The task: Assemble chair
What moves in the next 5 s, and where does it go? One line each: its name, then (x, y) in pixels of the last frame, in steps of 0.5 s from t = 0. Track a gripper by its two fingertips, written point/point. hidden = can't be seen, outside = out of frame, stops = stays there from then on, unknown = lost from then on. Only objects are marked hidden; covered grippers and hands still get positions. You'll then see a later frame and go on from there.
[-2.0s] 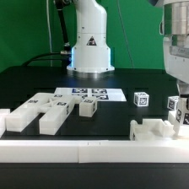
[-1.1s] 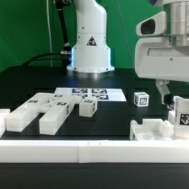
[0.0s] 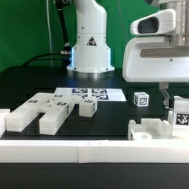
gripper: (174, 107)/outside (175, 107)/outside (178, 106)/outside (181, 106)/(187, 109) (173, 104)/outside (168, 106)/outside (165, 110)/outside (171, 110)/outside (174, 110)/outside (177, 110)/outside (181, 109)/outside

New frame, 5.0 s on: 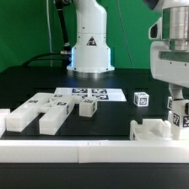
gripper: (181, 109)/outside (180, 109)/outside (171, 107)/outside (167, 109)/outside (166, 110)/outside (173, 110)/outside (174, 109)/outside (178, 108)/outside (181, 108)/outside (173, 107)/outside (166, 109)/outside

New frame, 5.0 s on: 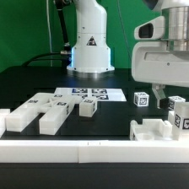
white chair leg: (183, 122) (183, 122) (183, 122) (180, 122) stops
gripper: (166, 109)/outside (164, 110)/outside (162, 111)/outside (172, 111)/outside (173, 110)/outside (175, 109)/(187, 113) (178, 109)/(186, 113) (171, 107)/outside (166, 107)/outside (165, 108)/outside (168, 109)/outside

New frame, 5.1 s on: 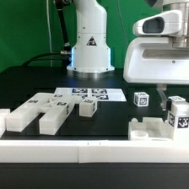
white chair leg: (179, 121) (175, 120) (164, 120) stops
white chair seat: (159, 133) (154, 133) (146, 132) stops
gripper: (171, 109)/outside (167, 109)/(185, 111) (156, 108)/(173, 111) (143, 93)/(180, 97) (131, 86)/(168, 90) (108, 79)/(143, 81) (91, 78)/(125, 80) (72, 82)/(103, 83) (68, 84)/(98, 86) (65, 89)/(93, 91) (67, 90)/(95, 92)

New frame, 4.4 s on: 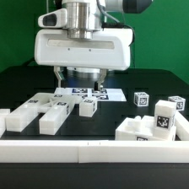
gripper: (64, 88)/(93, 91) (66, 90)/(94, 92) (68, 90)/(96, 91) (68, 91)/(95, 92) (71, 94)/(98, 94) (73, 93)/(100, 94) (74, 96)/(101, 97) (77, 99)/(104, 100) (77, 106)/(104, 108) (77, 108)/(102, 110) (82, 108)/(93, 109)

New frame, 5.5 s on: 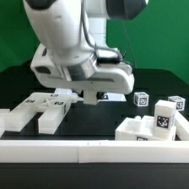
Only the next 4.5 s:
white chair leg: (92, 94) (101, 81) (106, 81) (113, 81) (116, 84) (117, 85) (125, 91) (124, 93) (126, 105) (129, 109)
gripper: (87, 94)/(99, 95) (96, 79)/(109, 80) (100, 81)/(113, 82) (106, 78)/(121, 78) (108, 79)/(124, 79) (109, 77)/(125, 77) (118, 84)/(135, 85) (116, 84)/(133, 84) (119, 96)/(136, 96) (122, 99)/(139, 100)

